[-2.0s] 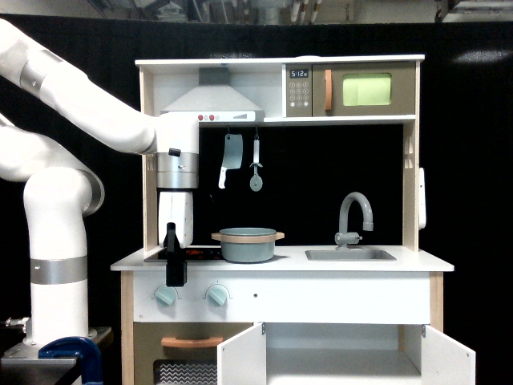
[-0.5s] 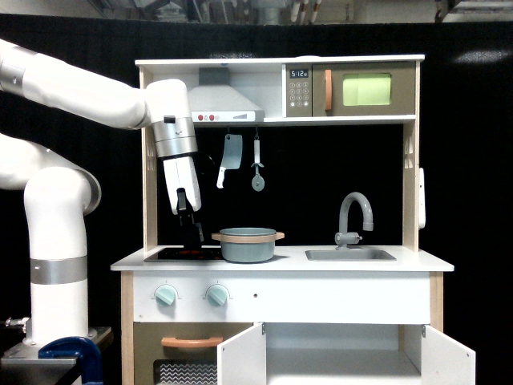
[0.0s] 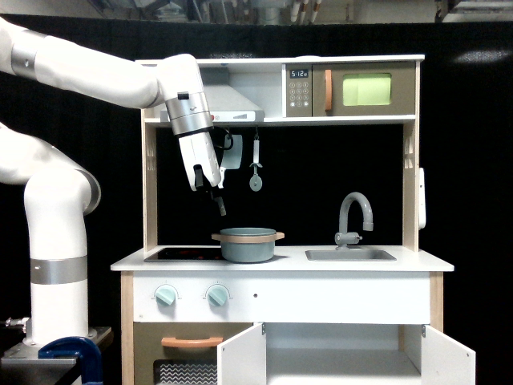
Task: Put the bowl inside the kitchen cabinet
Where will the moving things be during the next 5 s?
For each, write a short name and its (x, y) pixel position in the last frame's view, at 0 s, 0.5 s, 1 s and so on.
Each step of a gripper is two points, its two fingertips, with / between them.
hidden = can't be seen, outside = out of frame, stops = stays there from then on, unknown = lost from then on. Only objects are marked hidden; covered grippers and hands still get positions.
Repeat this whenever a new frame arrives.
gray-green pot with tan handles: (248, 245) (248, 245) (248, 245) (248, 245) (248, 245) (248, 245) (248, 245) (248, 245) (248, 243) (248, 241) (252, 235)
gripper: (218, 216)/(215, 224) (234, 203)/(228, 215) (239, 210)/(234, 226) (242, 219)/(239, 240) (244, 224)/(239, 248) (246, 226)/(240, 251) (246, 227)/(243, 252) (248, 241)/(247, 246) (249, 246)/(249, 246) (249, 244)/(249, 244) (252, 241)/(252, 241)

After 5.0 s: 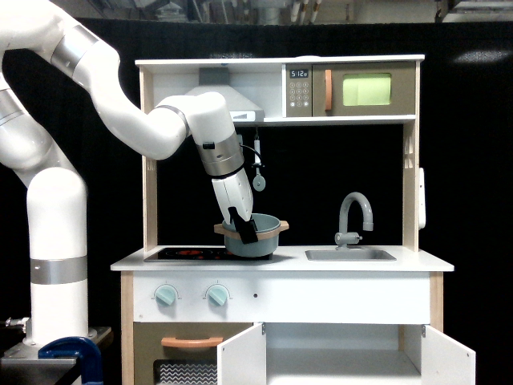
gray-green pot with tan handles: (252, 235) (260, 243) (273, 274) (282, 331) (297, 367) (327, 369) (350, 364) stops
gripper: (252, 241)/(252, 241) (261, 251)/(261, 251) (272, 287)/(272, 287) (285, 337)/(285, 337) (301, 378)/(301, 378) (333, 381)/(333, 381) (353, 377)/(353, 377) (356, 376)/(356, 376) (355, 356)/(359, 383) (351, 351)/outside (347, 354)/outside

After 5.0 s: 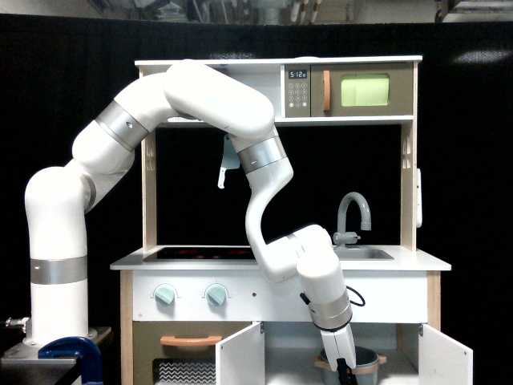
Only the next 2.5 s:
gripper: (347, 354)/outside (346, 355)/outside (345, 347)/(350, 383) (338, 321)/(343, 357) (321, 295)/(325, 331) (294, 273)/(295, 309)

